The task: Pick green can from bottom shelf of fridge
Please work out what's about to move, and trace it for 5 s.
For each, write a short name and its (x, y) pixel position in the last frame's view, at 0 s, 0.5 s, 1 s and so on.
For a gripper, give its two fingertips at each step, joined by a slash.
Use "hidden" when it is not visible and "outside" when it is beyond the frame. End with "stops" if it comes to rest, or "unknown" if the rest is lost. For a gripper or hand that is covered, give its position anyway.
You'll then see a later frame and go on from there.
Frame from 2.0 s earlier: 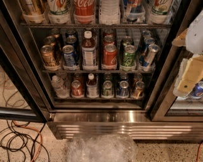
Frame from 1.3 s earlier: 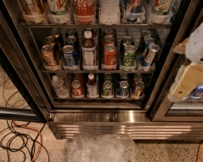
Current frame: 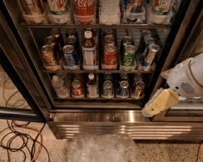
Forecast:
robot gripper: (144, 114)/(161, 74) (126, 122)/(149, 88) (120, 124)/(143, 94) (120, 123)/(141, 95) (121, 122)/(140, 97) (118, 122)/(138, 98) (109, 120)/(131, 98) (108, 119)/(130, 98) (105, 117)/(126, 97) (100, 115)/(121, 96) (96, 112)/(116, 94)

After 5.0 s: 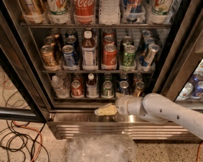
robot gripper: (96, 112)/(116, 94) (95, 110)/(115, 93) (95, 107)/(115, 91) (95, 104)/(114, 89) (95, 101)/(113, 88) (96, 99)/(113, 87) (95, 99)/(112, 86) (94, 100)/(112, 86) (94, 99)/(112, 86) (95, 98)/(112, 86) (99, 93)/(113, 86)

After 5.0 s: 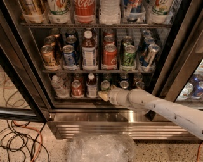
green soda can: (106, 89) (106, 89) (106, 89) (105, 85) (104, 81) (106, 83) (111, 85) (121, 86) (123, 88) (124, 89) (125, 91)
green soda can: (107, 81) (107, 81) (107, 81) (107, 83) (108, 85) (106, 86) (104, 87) (107, 88) stops
robot gripper: (99, 93)/(113, 86) (101, 92)/(113, 86) (101, 92)/(113, 86) (99, 87)/(112, 80) (98, 81)/(111, 75) (100, 83)/(113, 76) (106, 86)/(118, 80) (115, 88)/(128, 80) (117, 89)/(129, 82) (118, 91)/(131, 84) (119, 93)/(132, 85)

